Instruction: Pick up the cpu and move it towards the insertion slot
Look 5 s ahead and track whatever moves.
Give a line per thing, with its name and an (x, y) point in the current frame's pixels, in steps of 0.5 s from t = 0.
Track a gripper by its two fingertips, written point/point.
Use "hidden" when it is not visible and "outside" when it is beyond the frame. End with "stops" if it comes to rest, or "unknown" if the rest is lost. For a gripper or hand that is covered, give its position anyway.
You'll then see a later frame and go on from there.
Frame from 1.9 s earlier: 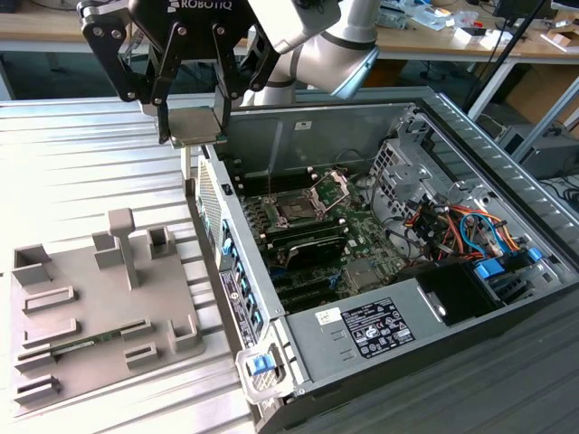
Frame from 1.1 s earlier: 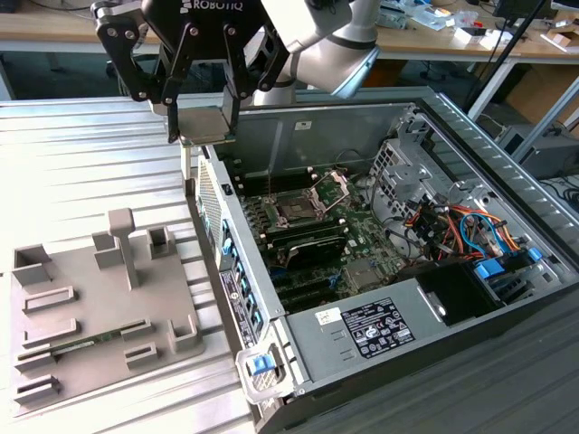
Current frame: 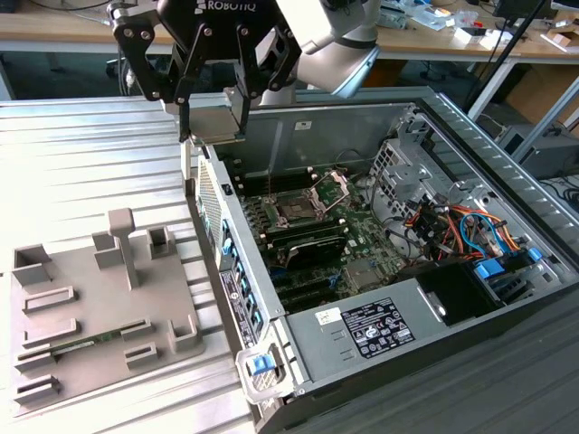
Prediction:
square silver CPU: (214, 125) (219, 125) (223, 125) (227, 125) (233, 125) (238, 125) (242, 126) (246, 126) (249, 127) (252, 127) (255, 128)
black Robotiq gripper: (184, 140)/(242, 134) (188, 140)/(246, 134) (193, 140)/(250, 134) (198, 140)/(254, 134) (204, 140)/(259, 134) (209, 140)/(264, 134) (214, 141)/(268, 135) (217, 142)/(271, 135) (220, 142)/(274, 136) (224, 143)/(277, 136) (227, 143)/(280, 137)

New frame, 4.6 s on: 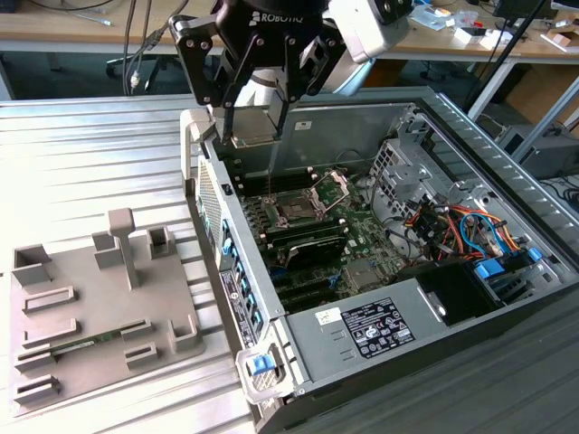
square silver CPU: (252, 128) (256, 128) (260, 128) (263, 128) (267, 129) (269, 129) (273, 130) (281, 132) (289, 133) (291, 133) (294, 134)
black Robotiq gripper: (224, 143)/(278, 137) (228, 143)/(281, 137) (232, 143)/(284, 137) (236, 144)/(288, 137) (239, 144)/(291, 138) (242, 145)/(294, 138) (246, 145)/(297, 139) (255, 146)/(304, 140) (263, 147)/(312, 141) (265, 148)/(314, 142) (268, 148)/(316, 142)

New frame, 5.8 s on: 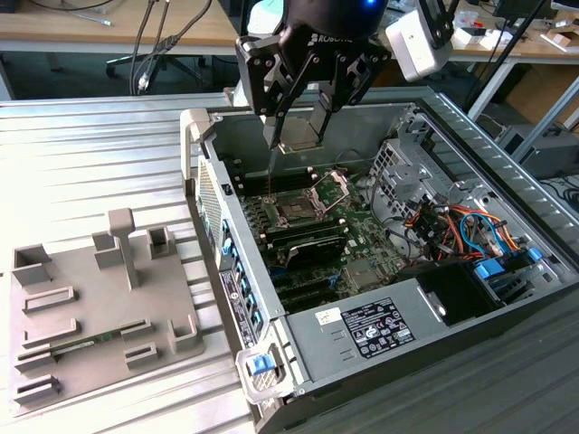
square silver CPU: (298, 135) (300, 135) (303, 135) (306, 135) (308, 136) (312, 136) (316, 136) (319, 137) (324, 137) (328, 137) (331, 137)
black Robotiq gripper: (272, 148)/(319, 143) (275, 149)/(322, 143) (278, 149)/(324, 143) (280, 150)/(327, 144) (283, 150)/(329, 144) (287, 150)/(332, 144) (291, 150)/(335, 144) (295, 150)/(338, 145) (300, 150)/(343, 145) (305, 150)/(347, 145) (307, 150)/(350, 145)

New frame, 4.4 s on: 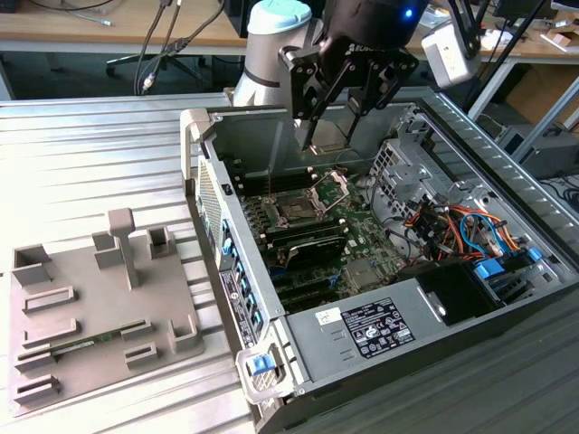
square silver CPU: (327, 137) (330, 137) (333, 137) (336, 137) (339, 138) (341, 138) (344, 138) (347, 138) (350, 138) (353, 138) (356, 138)
black Robotiq gripper: (304, 150)/(346, 145) (307, 150)/(349, 145) (310, 151)/(352, 145) (312, 151)/(354, 145) (315, 151)/(357, 145) (318, 151)/(360, 145) (321, 151)/(362, 145) (324, 151)/(365, 145) (327, 151)/(368, 146) (330, 151)/(370, 146) (334, 151)/(373, 145)

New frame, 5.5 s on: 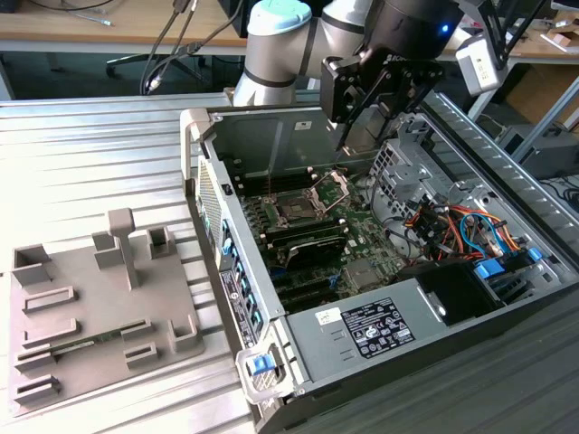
square silver CPU: (359, 138) (363, 138) (367, 137) (370, 137) (374, 137) (378, 136) (381, 136) (383, 136) (385, 136) stops
black Robotiq gripper: (337, 150)/(376, 145) (341, 149)/(380, 144) (345, 149)/(383, 143) (349, 148)/(386, 143) (352, 148)/(389, 142) (356, 147)/(393, 142) (360, 146)/(396, 142) (362, 146)/(398, 142) (364, 146)/(400, 142) stops

